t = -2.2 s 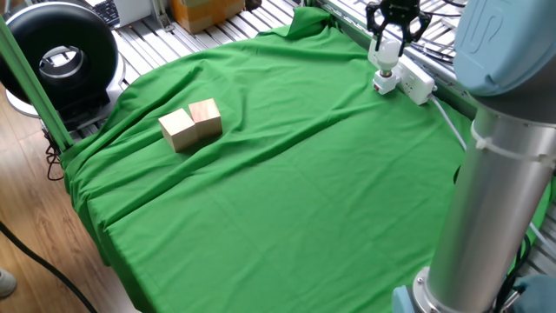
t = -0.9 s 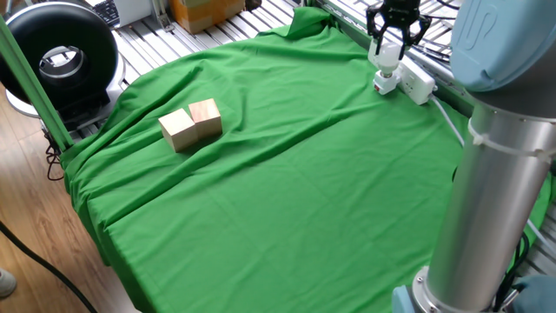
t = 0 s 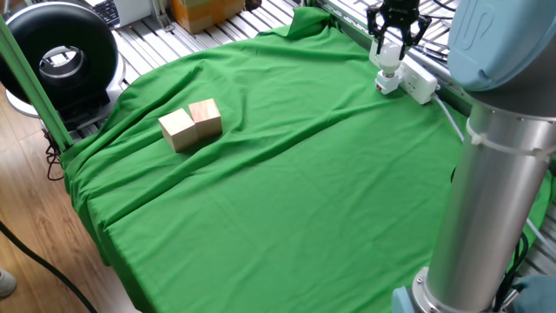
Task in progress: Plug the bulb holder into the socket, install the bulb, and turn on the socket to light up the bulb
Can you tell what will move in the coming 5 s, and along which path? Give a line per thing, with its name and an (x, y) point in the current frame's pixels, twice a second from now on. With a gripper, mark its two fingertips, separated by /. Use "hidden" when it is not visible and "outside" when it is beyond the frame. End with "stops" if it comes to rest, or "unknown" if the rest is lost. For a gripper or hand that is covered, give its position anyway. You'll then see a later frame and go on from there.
white light bulb: (389, 58) (389, 56) (386, 54) (381, 54) (380, 56) (380, 58) (381, 58) (380, 58) (378, 55) (377, 51) (377, 50)
gripper: (389, 58)/(388, 58) (388, 55)/(388, 55) (385, 52)/(385, 52) (379, 53)/(379, 53) (380, 55)/(379, 55) (380, 57)/(380, 57) (380, 58)/(379, 58) (379, 58)/(378, 58) (379, 54)/(379, 54) (379, 52)/(378, 52) (377, 48)/(377, 48)

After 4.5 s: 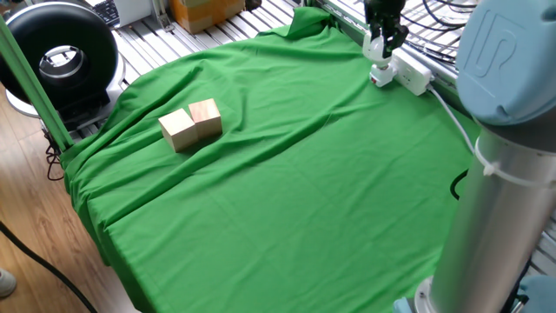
white light bulb: (377, 51) (377, 50) (376, 50) (375, 49) (374, 47) (371, 47) (369, 48) (367, 46) (366, 43) (366, 38) (362, 38)
white bulb holder: (382, 75) (381, 73) (379, 71) (376, 70) (374, 68) (372, 69) (370, 69) (368, 68) (367, 65) (365, 59) (360, 59)
white power strip: (398, 64) (396, 63) (394, 63) (392, 61) (390, 59) (388, 59) (386, 59) (385, 57) (384, 55) (378, 47) (371, 46)
gripper: (379, 52)/(378, 52) (377, 48)/(377, 48) (375, 45)/(375, 45) (373, 43)/(373, 42) (372, 41)/(372, 41) (369, 44)/(369, 44) (368, 46)/(368, 45) (365, 45)/(366, 44) (366, 42)/(366, 42) (363, 35)/(363, 35) (359, 36)/(360, 36)

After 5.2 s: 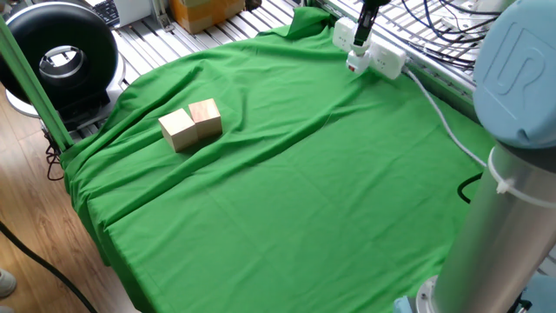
white light bulb: (361, 40) (361, 47) (359, 49) (357, 52) (355, 52) (353, 51) (352, 50) (352, 48) (353, 48) (355, 46) (355, 43)
white bulb holder: (358, 61) (357, 70) (357, 72) (356, 74) (355, 73) (354, 72) (354, 71) (355, 70) stops
white power strip: (369, 49) (372, 62) (373, 62) (373, 63) stops
gripper: (359, 39)/(359, 38) (360, 46)/(360, 45) (358, 48)/(359, 48) (356, 50)/(356, 49) (352, 50)/(352, 50) (349, 49)/(350, 49) (344, 54)/(355, 42) (345, 52)/(355, 41) (351, 46)/(351, 46) (352, 44)/(353, 44) (353, 42)/(353, 41)

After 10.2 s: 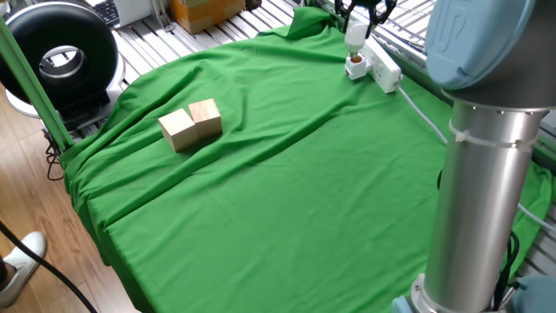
gripper: (354, 37)/(354, 37) (358, 39)/(358, 39) (358, 40)/(357, 40) (356, 40)/(355, 40) (355, 43)/(354, 42) (355, 44)/(355, 44) (355, 45)/(355, 45) stops

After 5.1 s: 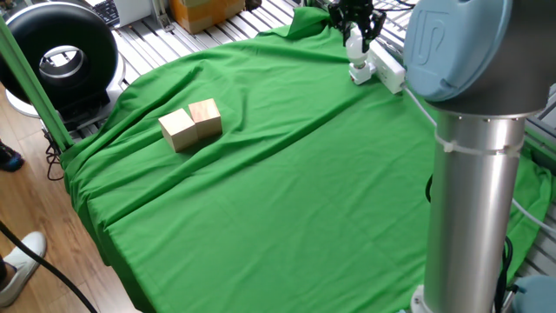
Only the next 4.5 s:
gripper: (355, 50)/(354, 50) (353, 50)/(352, 49) (351, 49)/(351, 49) (349, 48)/(349, 48) (348, 44)/(348, 44) (348, 42)/(348, 42) (349, 41)/(349, 40) (350, 39)/(350, 39) (346, 45)/(355, 30) (344, 46)/(356, 27)

